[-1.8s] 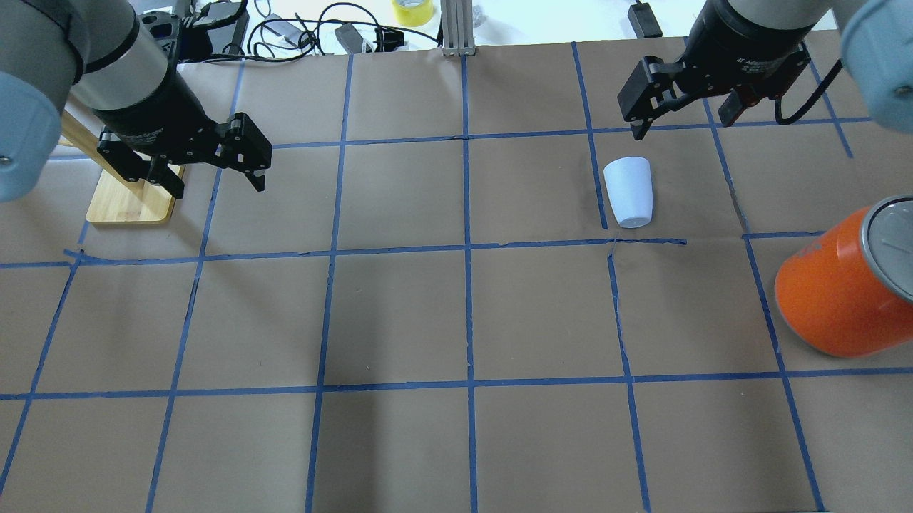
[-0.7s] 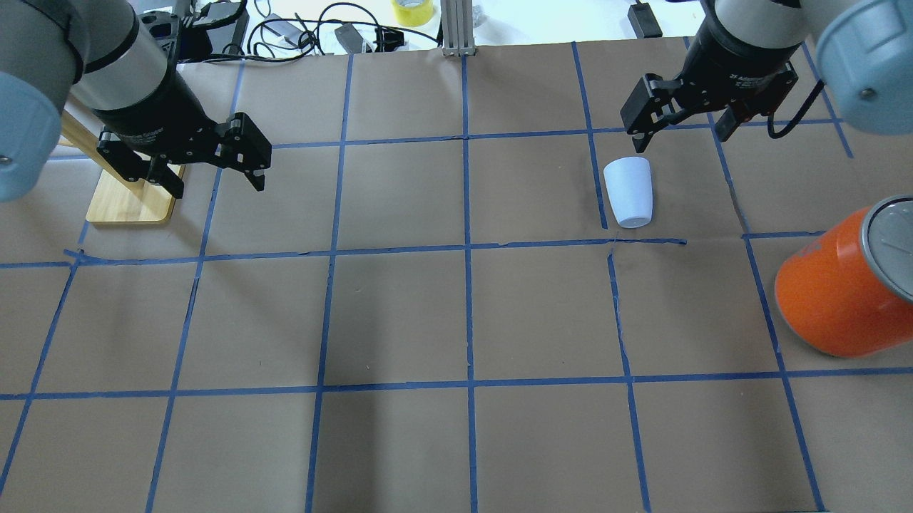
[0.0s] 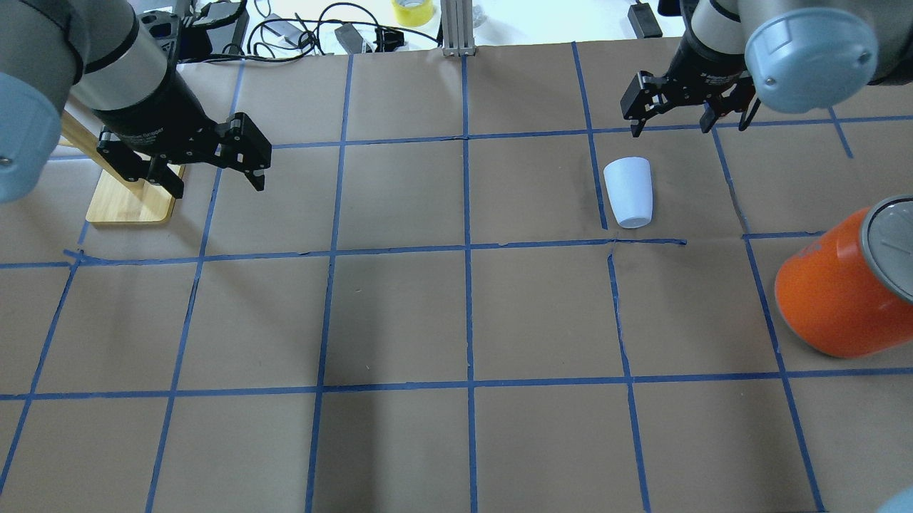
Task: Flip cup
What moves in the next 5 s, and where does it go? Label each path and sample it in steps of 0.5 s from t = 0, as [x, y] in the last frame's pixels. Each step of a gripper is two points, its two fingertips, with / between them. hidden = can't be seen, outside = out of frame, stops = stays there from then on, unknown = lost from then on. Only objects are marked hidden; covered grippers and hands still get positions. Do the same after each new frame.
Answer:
pale blue cup: [629, 192] [629, 192] [629, 192] [629, 192] [612, 191] [594, 190] [557, 194] [494, 212] hidden [432, 231] [432, 231]
robot's left gripper: [185, 192]/[259, 184] [185, 192]/[259, 185] [185, 192]/[259, 184] [185, 192]/[259, 184] [184, 189]/[258, 181] [183, 189]/[257, 181] [147, 177]/[222, 172] [80, 166]/[157, 159] stops
robot's right gripper: [638, 133]/[701, 129] [618, 146]/[672, 145] [607, 163]/[658, 163] [602, 173]/[650, 173] [608, 186]/[639, 186] [614, 181]/[628, 181] [541, 185]/[554, 181] [467, 206]/[478, 199] [427, 229]/[432, 218] [416, 240]/[417, 228] [418, 242]/[419, 230]

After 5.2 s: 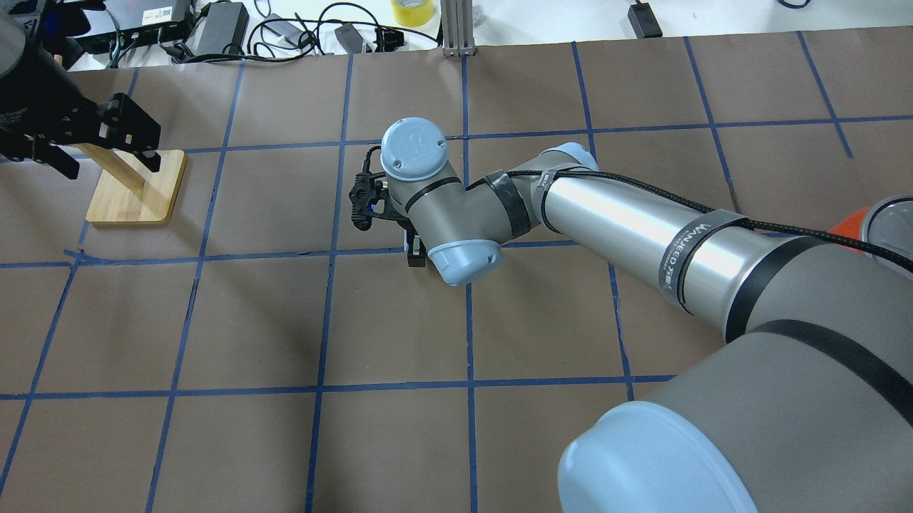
pale blue cup: [432, 231] [431, 229] [431, 228] [431, 228] [431, 228] [431, 228] [431, 228] [430, 227] [420, 219] [373, 180] [315, 140]
robot's left gripper: [80, 173]/[155, 166] [80, 175]/[156, 168] [89, 184]/[164, 176] [106, 189]/[179, 180] [220, 190]/[281, 182] [322, 202]/[371, 188] [380, 211]/[422, 195] [404, 218]/[444, 202] [420, 198]/[434, 193] [387, 158]/[391, 157] [330, 117]/[334, 118]
robot's right gripper: [419, 243]/[420, 229] [420, 255]/[422, 215] [418, 244]/[422, 197] [454, 206]/[465, 158] [533, 176]/[559, 130] [616, 169]/[665, 135] [634, 157]/[706, 142] [656, 156]/[736, 152] [661, 153]/[741, 150] stops

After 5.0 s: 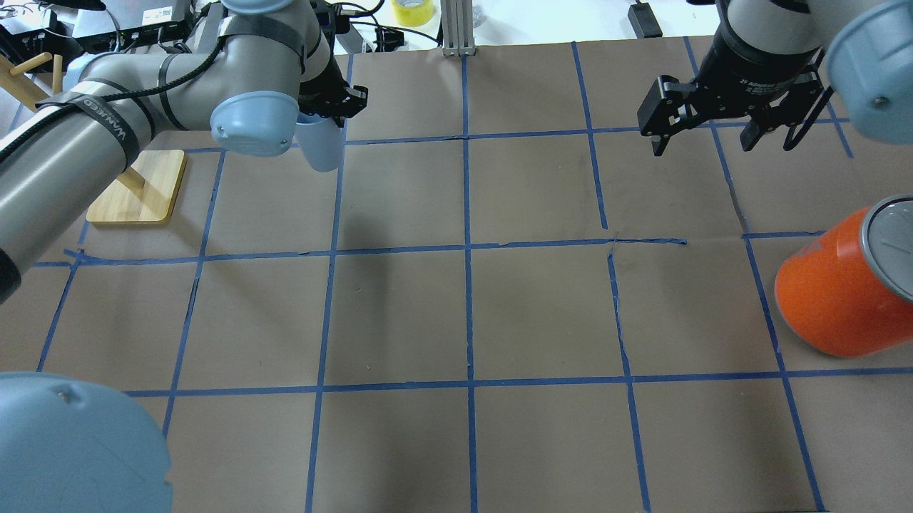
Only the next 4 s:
pale blue cup: [320, 141] [270, 126] [264, 143] [267, 159] stops
robot's left gripper: [336, 122]/[340, 122] [284, 103]/[288, 103] [278, 128]/[282, 129] [281, 144]/[285, 145] [268, 144]/[293, 148] [221, 127]/[277, 133] [164, 144]/[236, 142] [165, 179]/[241, 173] [199, 185]/[272, 181]

